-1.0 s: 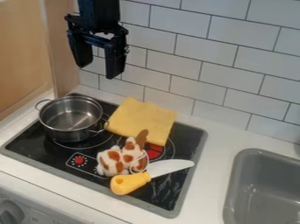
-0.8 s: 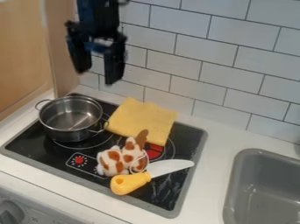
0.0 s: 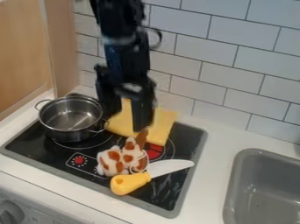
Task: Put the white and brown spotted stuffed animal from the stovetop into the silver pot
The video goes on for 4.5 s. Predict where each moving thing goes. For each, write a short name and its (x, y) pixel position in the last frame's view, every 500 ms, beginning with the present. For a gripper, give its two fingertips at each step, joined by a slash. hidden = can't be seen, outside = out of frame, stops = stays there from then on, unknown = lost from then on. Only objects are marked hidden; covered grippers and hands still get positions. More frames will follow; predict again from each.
white and brown spotted stuffed animal: (123, 158) (125, 159) (128, 161) (128, 160) (121, 138) (106, 118) (90, 97) (82, 94) (79, 104) (76, 113)
black robot gripper: (112, 116)/(140, 130) (119, 138)/(146, 153) (129, 159)/(154, 172) (133, 159)/(151, 170) (129, 136)/(145, 147) (113, 116)/(128, 125) (96, 96)/(110, 104) (86, 92)/(102, 101) (80, 99)/(99, 109) (74, 106)/(96, 118)

